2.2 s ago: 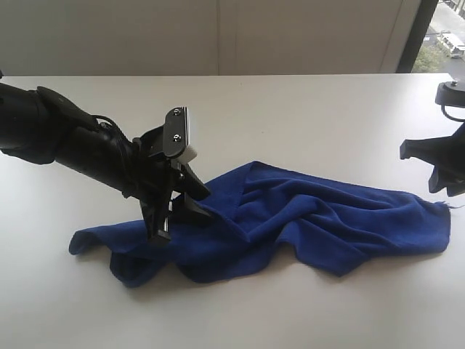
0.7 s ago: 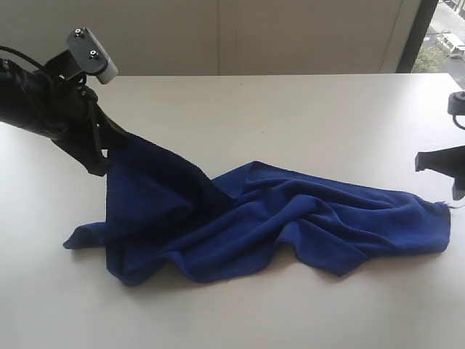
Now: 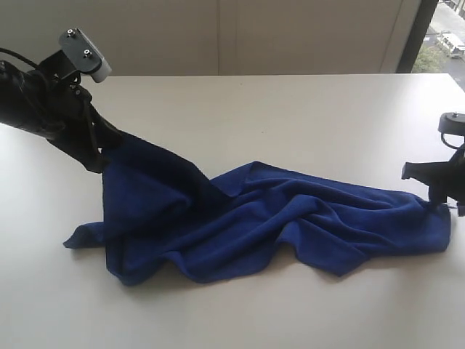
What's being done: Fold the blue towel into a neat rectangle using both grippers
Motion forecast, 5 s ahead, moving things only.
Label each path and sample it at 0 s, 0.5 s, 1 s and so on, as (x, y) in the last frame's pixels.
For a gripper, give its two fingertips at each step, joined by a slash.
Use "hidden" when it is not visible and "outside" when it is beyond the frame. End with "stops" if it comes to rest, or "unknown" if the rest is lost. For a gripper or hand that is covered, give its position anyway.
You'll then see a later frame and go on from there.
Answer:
blue towel: (244, 216) (244, 216) (250, 202) (232, 207) (222, 218) (231, 231) (240, 244) (244, 244) (241, 234) (242, 226) (242, 212)
robot's left gripper: (119, 138)/(121, 140) (119, 141)/(121, 143) (109, 110)/(112, 112) (34, 54)/(37, 56) outside (49, 140)/(52, 141) (82, 167)/(85, 168) (89, 150)/(92, 151) (72, 153)/(75, 153) (76, 141)/(79, 141) (70, 145)/(73, 145)
robot's right gripper: (433, 205)/(462, 212) (444, 212)/(445, 212) outside outside outside outside (415, 163)/(415, 163) (422, 150)/(422, 150) (431, 155)/(432, 155) (427, 139)/(428, 139) (423, 143)/(423, 143)

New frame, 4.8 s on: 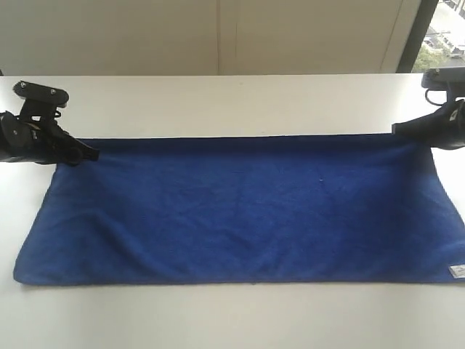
blue towel: (244, 212) (238, 212) (238, 212) (238, 212) (238, 212) (238, 212) (238, 212) (238, 212) (238, 212) (243, 212) (294, 215)
robot's left gripper: (70, 145)/(73, 145) (66, 140)/(73, 141) (47, 135)/(90, 141) (56, 130)/(78, 133) (71, 175)/(73, 175) (22, 182)/(24, 182) outside outside outside stops
robot's right gripper: (426, 138)/(427, 138) (416, 141)/(429, 141) (409, 142)/(442, 142) (446, 132)/(461, 133) (443, 167)/(448, 168) (403, 174)/(441, 183) (406, 185)/(444, 191) (405, 184)/(446, 190) (404, 197)/(432, 198) (423, 199)/(424, 200) outside

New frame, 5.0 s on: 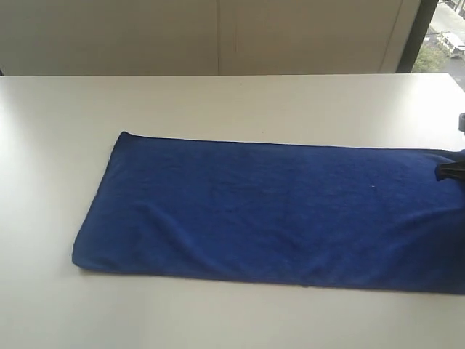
blue towel: (294, 215) (285, 211) (264, 208) (229, 207) (204, 209) (188, 211) (179, 211) (178, 210) (178, 210) (178, 210) (224, 210)
robot's right gripper: outside outside (415, 135)/(417, 135) (303, 108)/(304, 108) (197, 121)/(199, 120) (124, 156)/(125, 156) (95, 190)/(118, 185) (123, 148)/(165, 140) (244, 176)/(278, 173) (258, 204)/(274, 204) (306, 197)/(308, 197)

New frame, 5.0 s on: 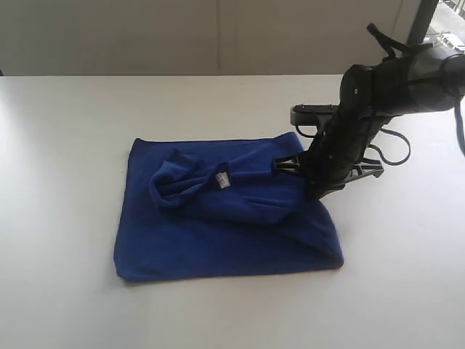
blue towel: (224, 210) (224, 210) (224, 210) (224, 210) (216, 210) (209, 210) (201, 209) (196, 204) (190, 198) (188, 206) (187, 209)
robot's right gripper: (306, 197)/(308, 197) (292, 169)/(316, 171) (195, 145)/(220, 143) (142, 198)/(166, 192) (141, 170)/(142, 170) (131, 199)/(132, 199) (125, 182)/(127, 182) (158, 125)/(159, 125) (160, 68)/(161, 69) (93, 181)/(100, 180) (116, 130)/(152, 125)

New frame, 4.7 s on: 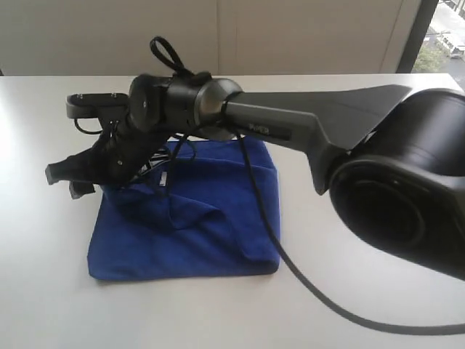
blue towel: (187, 209) (187, 209) (190, 208) (215, 201) (246, 200) (254, 202) (252, 201) (236, 196) (213, 189) (213, 189) (229, 195)
robot's right gripper: (71, 190)/(112, 183) (194, 120)/(205, 118) (233, 163)/(234, 163) (265, 166)/(265, 166) (310, 180)/(310, 179) (283, 152)/(283, 152) (244, 168)/(244, 168) (229, 177)/(230, 177) (205, 158)/(205, 158) (289, 148)/(289, 148) (324, 185)/(324, 185)

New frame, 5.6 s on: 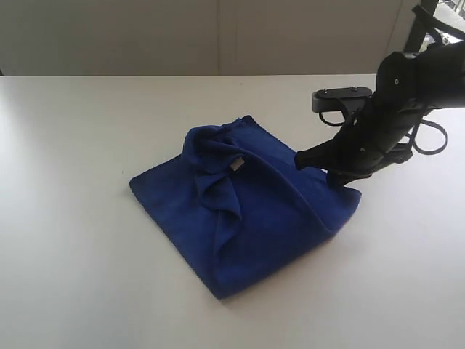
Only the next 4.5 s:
blue towel: (248, 204) (248, 204) (248, 204) (248, 204) (248, 204) (252, 201) (245, 204) (238, 206) (238, 206) (234, 202)
robot's left gripper: outside outside (8, 196)/(10, 195) (147, 202)/(149, 202) (183, 199)/(185, 199) (189, 187)/(192, 187) (175, 178)/(177, 177) (164, 166)/(166, 166) (171, 224)/(173, 224) (165, 224)/(168, 224)
robot's right gripper: (330, 183)/(330, 183) (325, 174)/(325, 174) (325, 174)/(325, 174) (325, 174)/(325, 174) (327, 199)/(327, 199) (321, 218)/(321, 218) (312, 241)/(312, 241) (308, 207)/(308, 207) (293, 172)/(293, 172) (301, 185)/(301, 185)

